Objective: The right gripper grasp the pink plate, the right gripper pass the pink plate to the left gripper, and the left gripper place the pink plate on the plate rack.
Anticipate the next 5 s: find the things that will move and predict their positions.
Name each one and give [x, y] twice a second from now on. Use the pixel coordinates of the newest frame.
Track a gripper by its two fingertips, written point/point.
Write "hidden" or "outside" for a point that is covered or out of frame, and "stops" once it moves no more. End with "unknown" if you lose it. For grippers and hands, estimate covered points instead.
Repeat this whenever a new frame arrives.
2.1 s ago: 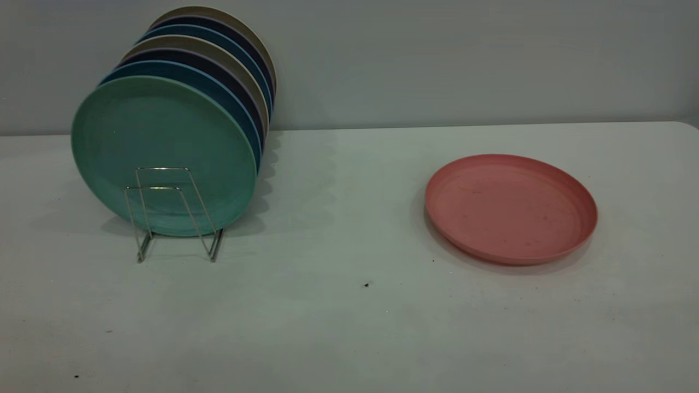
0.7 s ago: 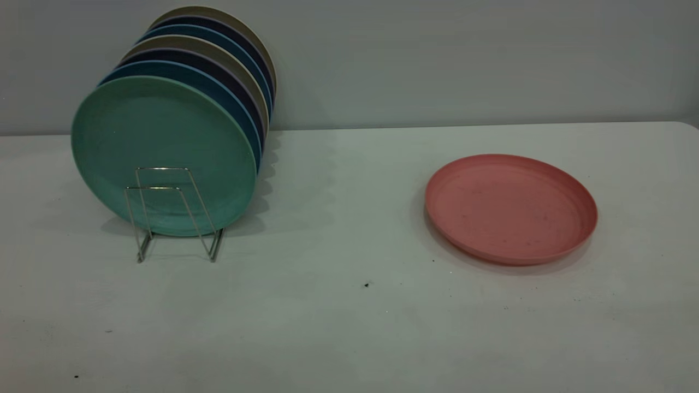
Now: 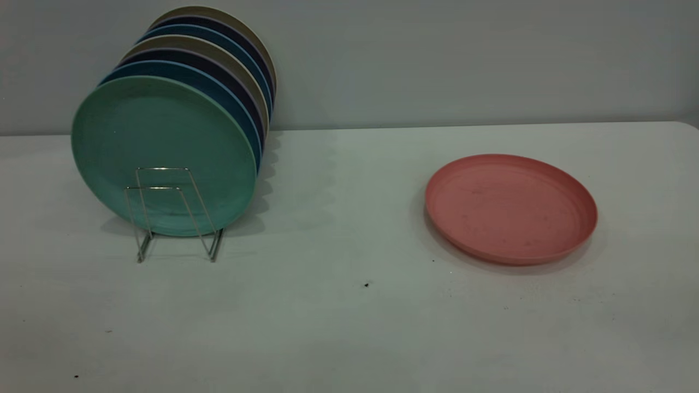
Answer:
pink plate: [511, 209] [511, 209] [511, 209] [511, 209] [497, 212] [480, 217] [427, 200] [394, 185] [398, 164] [315, 135] [184, 101]
robot's left gripper: outside outside [123, 56]/[166, 43] [309, 138]/[347, 134] [327, 155]/[365, 146] [327, 152]/[365, 143] [283, 152]/[319, 134] [305, 155]/[338, 142] [309, 150]/[314, 148] [291, 106]/[292, 106] outside
robot's right gripper: outside outside [608, 138]/[651, 152] [593, 173]/[625, 188] [573, 209]/[601, 224] [554, 220]/[556, 221] [492, 192]/[493, 193] [451, 187]/[451, 187] [451, 154]/[453, 157] outside outside

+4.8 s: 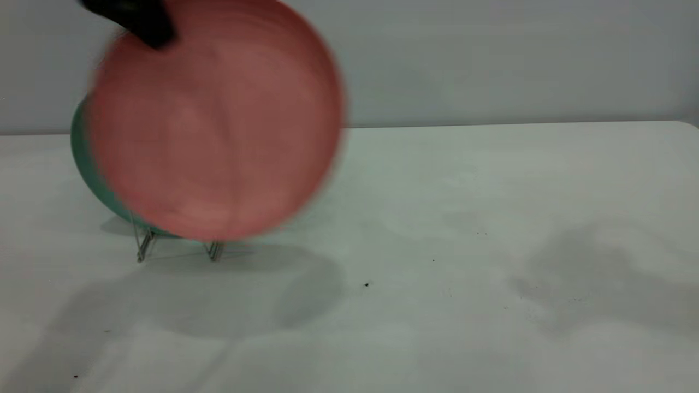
pink plate: [216, 115] [115, 70] [90, 60] [104, 72] [114, 84] [88, 74] [85, 75] [110, 89] [123, 114] [134, 141] [142, 162]
robot's left gripper: [160, 29]/[160, 30] outside outside outside outside outside outside outside [109, 19]/[109, 21] [127, 66]/[127, 69] [113, 58]/[115, 93]

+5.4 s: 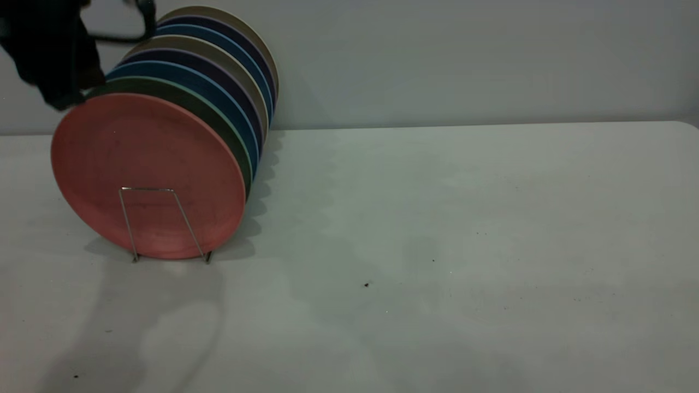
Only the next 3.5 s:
robot's left gripper: [87, 41]/[100, 80] outside outside outside outside outside outside outside

